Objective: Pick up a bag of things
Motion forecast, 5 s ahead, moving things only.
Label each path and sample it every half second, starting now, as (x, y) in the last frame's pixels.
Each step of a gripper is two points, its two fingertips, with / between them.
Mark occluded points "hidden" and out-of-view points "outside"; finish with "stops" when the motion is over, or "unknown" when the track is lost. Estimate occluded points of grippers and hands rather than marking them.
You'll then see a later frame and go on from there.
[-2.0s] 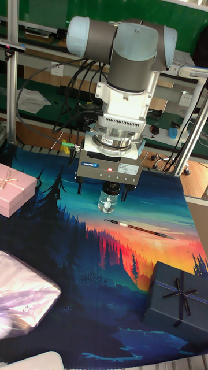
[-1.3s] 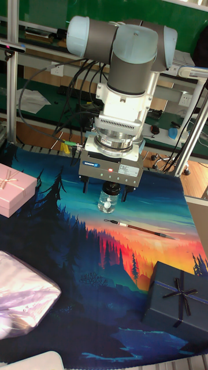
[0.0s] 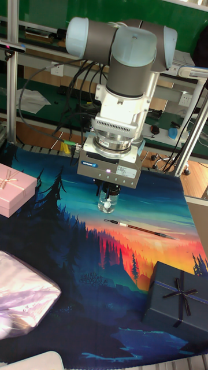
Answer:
parallel gripper: (98, 196)/(107, 198) (99, 197)/(104, 198) (100, 197)/(104, 198) (100, 197)/(105, 198) (99, 198)/(104, 200) (90, 208)/(96, 209) (80, 220)/(85, 222) (73, 230)/(78, 232) (74, 235)/(80, 237) (84, 239)/(89, 240) (84, 238)/(89, 239)

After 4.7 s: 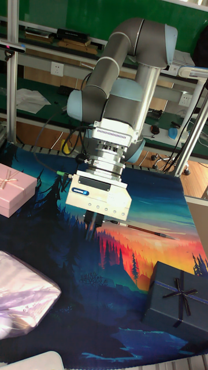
parallel gripper: (85, 240)/(91, 241) (83, 237)/(88, 238) (80, 233)/(85, 235) (78, 232)/(83, 233) (76, 231)/(81, 233) (74, 230)/(79, 232) (64, 237)/(69, 239) (54, 244)/(59, 246) outside outside outside

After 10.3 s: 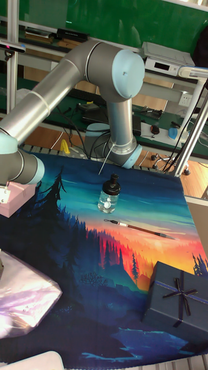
purple plastic bag of items: (21, 294) (21, 295) (20, 295) (20, 295) (20, 295) (19, 295) (18, 296) (17, 297) (15, 300) (14, 302) (14, 306)

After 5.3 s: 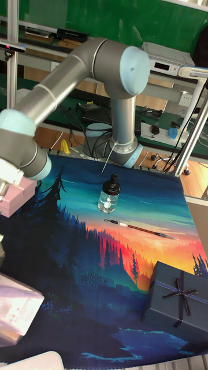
purple plastic bag of items: (14, 308) (13, 309) (13, 306) (14, 300) (16, 294) (17, 292) (19, 291) (20, 292) (22, 296) (28, 288) (37, 272)
parallel gripper: outside outside outside outside (0, 261)/(5, 263) (3, 261)/(9, 263) (6, 261)/(12, 262) (8, 261)/(15, 263) (12, 262)/(18, 263) (22, 253)/(29, 254) (38, 237)/(46, 239)

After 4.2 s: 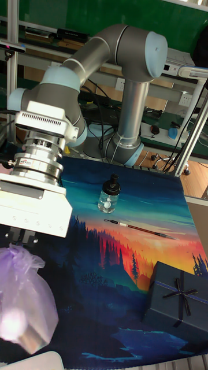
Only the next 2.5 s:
purple plastic bag of items: (23, 298) (32, 282) (41, 265) (44, 260) (44, 263) (44, 266)
parallel gripper: (13, 262)/(20, 263) (29, 246)/(36, 248) (44, 231)/(52, 233) (50, 226)/(58, 228) (49, 229)/(57, 230) (48, 232)/(56, 232)

